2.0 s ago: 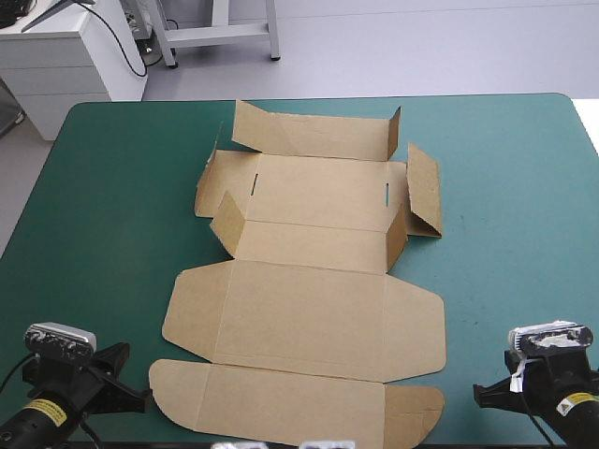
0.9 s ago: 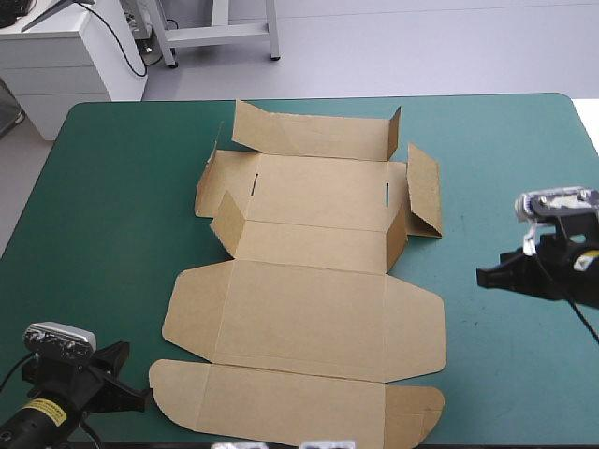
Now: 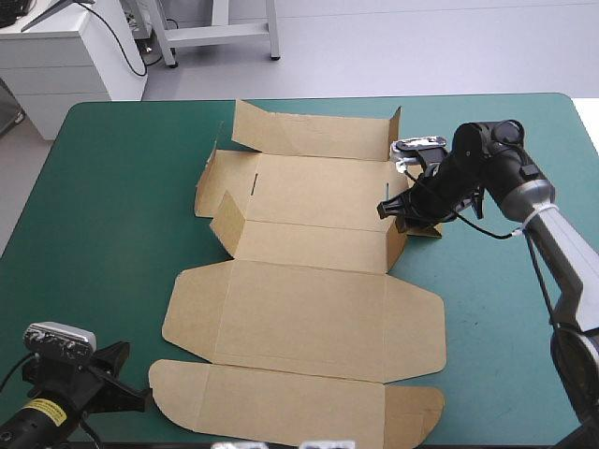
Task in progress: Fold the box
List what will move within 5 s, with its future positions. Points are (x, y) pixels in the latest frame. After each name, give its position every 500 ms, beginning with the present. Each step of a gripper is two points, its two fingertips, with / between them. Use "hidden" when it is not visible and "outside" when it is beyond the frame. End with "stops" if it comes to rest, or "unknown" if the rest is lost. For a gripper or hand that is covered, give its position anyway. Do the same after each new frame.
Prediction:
brown cardboard box: (307, 273) (307, 273) (317, 279) (348, 279) (349, 291) (325, 304) (310, 313) stops
left gripper: (124, 343)/(127, 347) (124, 343)/(127, 347) (124, 343)/(127, 347) (124, 343)/(127, 347) (124, 343)/(127, 347) (124, 343)/(127, 347) (122, 343)/(126, 347) (117, 342)/(122, 346) (115, 340)/(119, 344) (115, 311)/(120, 315) (115, 273)/(118, 278)
right gripper: (399, 229)/(426, 225) (386, 238)/(409, 234) (392, 239)/(399, 237) (391, 212)/(396, 209) (373, 207)/(375, 201) (330, 217)/(331, 210) (308, 219)/(308, 209) (318, 208)/(318, 192) (361, 178)/(369, 161) (426, 175)/(442, 162) (475, 200)/(495, 191)

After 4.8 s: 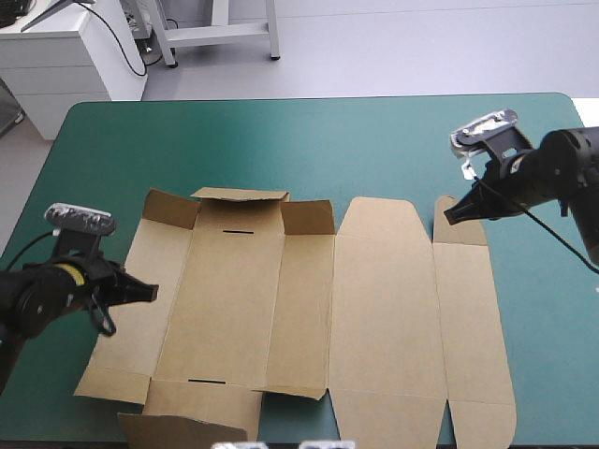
brown cardboard box: (309, 313) (309, 313) (309, 313) (309, 313) (309, 313) (309, 313) (309, 313) (310, 312) (309, 307) (309, 301) (306, 293)
left gripper: (116, 268)/(120, 272) (114, 282)/(116, 288) (112, 296)/(112, 304) (111, 306)/(110, 315) (117, 310)/(113, 317) (137, 319)/(124, 324) (156, 318)/(146, 325) (160, 313)/(157, 317) (161, 288)/(157, 293) (163, 263)/(159, 267) (213, 197)/(209, 199)
right gripper: (470, 196)/(490, 187) (483, 206)/(503, 199) (495, 216)/(517, 211) (504, 222)/(526, 218) stops

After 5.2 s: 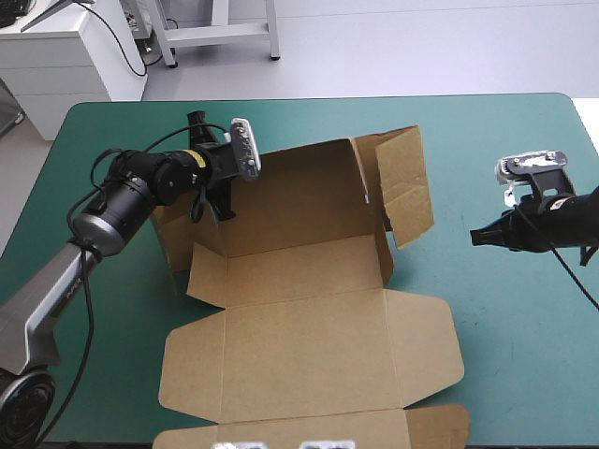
brown cardboard box: (305, 290) (309, 291) (314, 287) (325, 292) (331, 299) (331, 299) (331, 299) (330, 299) (326, 300) (322, 299) (325, 292)
left gripper: (230, 173)/(227, 175) (262, 162)/(261, 166) (275, 154)/(275, 159) (287, 165)/(286, 170) (295, 173)/(292, 178) (293, 175)/(291, 179) (291, 175)/(289, 179) (290, 174)/(288, 179) (289, 174)/(287, 179) (286, 171)/(284, 175) (285, 165)/(283, 170)
right gripper: (504, 221)/(526, 218) (503, 219)/(525, 217) (500, 216)/(520, 214) (498, 214)/(515, 212) (494, 197)/(507, 195) (484, 156)/(494, 156) (472, 152)/(480, 152) (460, 172)/(466, 172) (449, 184)/(456, 183) (449, 187)/(455, 186) (451, 183)/(457, 182)

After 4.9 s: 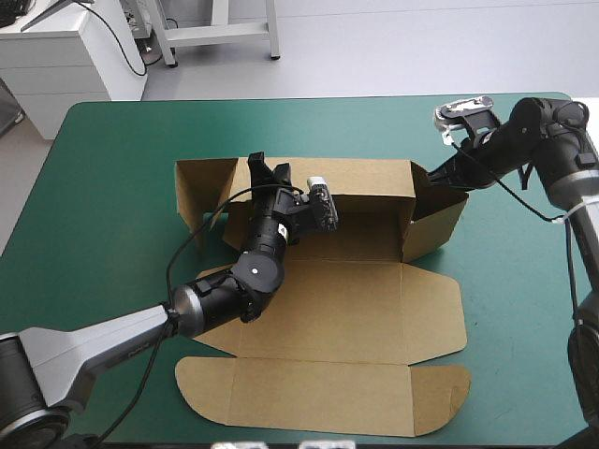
brown cardboard box: (324, 293) (327, 289) (331, 285) (334, 282) (336, 284) (332, 287) (330, 287) (324, 289) (319, 290) stops
left gripper: (285, 166)/(283, 170) (285, 163)/(283, 168) (286, 160)/(284, 165) (288, 160)/(287, 164) (296, 165)/(294, 169) stops
right gripper: (450, 184)/(457, 183) (452, 177)/(458, 176) (454, 169)/(460, 168) (454, 168)/(461, 167) (449, 188)/(456, 187) (437, 214)/(443, 213) (425, 229)/(430, 228) (418, 236)/(426, 230) (414, 241)/(424, 230) stops

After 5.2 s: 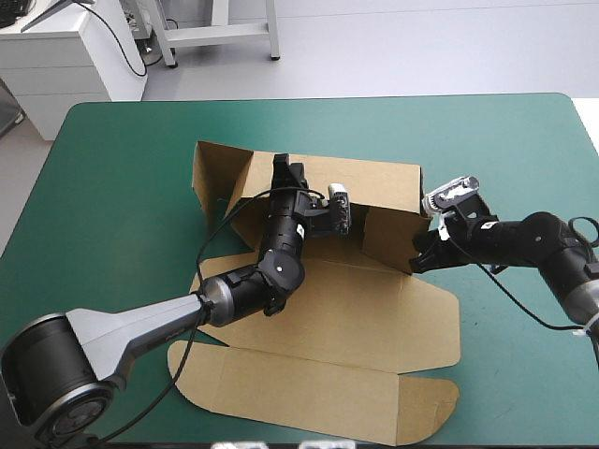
brown cardboard box: (317, 292) (317, 292) (321, 289) (331, 282) (336, 278) (335, 278) (334, 279) (341, 284) (348, 288) (351, 293) (350, 299)
left gripper: (299, 165)/(297, 169) (299, 165)/(297, 169) (298, 164)/(296, 169) (297, 163)/(295, 168) (296, 162)/(294, 166) (294, 163)/(292, 169) (295, 164)/(293, 172) (308, 172)/(304, 191) (321, 179)/(314, 204) (269, 173)/(259, 196) (179, 163)/(166, 176)
right gripper: (413, 241)/(425, 230) (413, 246)/(426, 232) (412, 241)/(427, 228) (407, 220)/(426, 213) (405, 205)/(423, 198) (407, 200)/(417, 193) (408, 200)/(415, 195) (411, 200)/(417, 196) (412, 197)/(418, 194) (412, 200)/(418, 198) (413, 209)/(420, 206)

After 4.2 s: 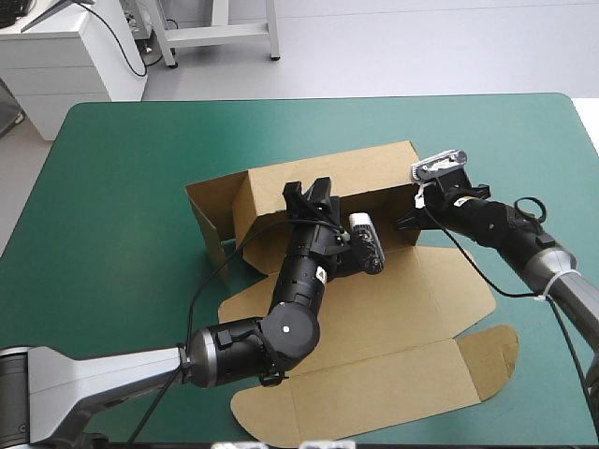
brown cardboard box: (351, 289) (351, 295) (350, 301) (350, 303) (348, 294) (346, 292) (348, 292) (355, 293) (350, 263) (342, 230) (333, 219)
left gripper: (325, 180)/(316, 208) (235, 169)/(223, 188) (144, 159)/(130, 169) (77, 154)/(60, 156) (82, 164)/(68, 164) (81, 171)/(70, 170) (81, 175)/(73, 174) (81, 175)/(73, 174) (120, 172)/(115, 174) (163, 169)/(162, 174) (176, 146)/(176, 152)
right gripper: (412, 195)/(417, 193) (413, 204)/(419, 201) (414, 212)/(421, 210) (412, 217)/(419, 215) (403, 207)/(412, 205) (401, 193)/(421, 192) (394, 208)/(411, 202) (398, 202)/(406, 199) (415, 171)/(422, 169) (434, 137)/(441, 136) (424, 126)/(432, 124)

